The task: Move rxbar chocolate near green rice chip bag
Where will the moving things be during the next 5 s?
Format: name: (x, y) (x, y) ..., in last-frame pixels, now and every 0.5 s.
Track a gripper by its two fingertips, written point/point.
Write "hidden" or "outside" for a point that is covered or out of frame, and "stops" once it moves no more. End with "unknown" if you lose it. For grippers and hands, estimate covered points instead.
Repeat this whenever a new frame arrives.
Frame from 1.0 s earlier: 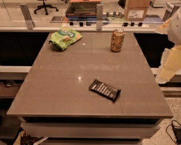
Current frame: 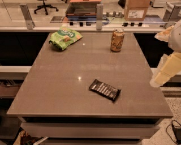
white gripper with yellow fingers: (152, 85)/(156, 37) (143, 89)/(152, 45) (133, 95)/(147, 54) (123, 101)/(139, 63) (114, 107)/(132, 70) (108, 107)/(127, 71) (102, 107)/(121, 71) (96, 107)/(116, 71) (92, 108)/(113, 71) (93, 106)/(113, 72) (94, 105)/(114, 73)

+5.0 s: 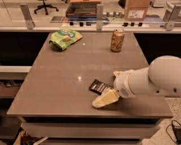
black rxbar chocolate bar: (105, 90) (105, 90) (105, 90) (106, 88) (107, 88) (107, 77) (106, 63) (100, 53) (92, 45) (90, 43) (87, 43)
white gripper with yellow fingers: (94, 105)/(114, 73) (95, 102)/(114, 73) (96, 97)/(112, 74) (98, 90)/(107, 77) (99, 88)/(105, 78) (99, 77)/(105, 68) (99, 63)/(104, 55) (92, 53)/(99, 45) (85, 45)/(91, 38) (82, 43)/(87, 37) (79, 43)/(85, 37)

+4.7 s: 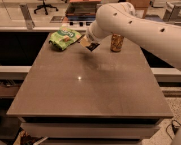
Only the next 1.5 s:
black rxbar chocolate bar: (89, 43) (86, 43) (84, 43) (83, 43)
white gripper with yellow fingers: (81, 43)/(86, 37) (79, 43)/(84, 37) (77, 43)/(83, 37) (76, 43)/(81, 37)

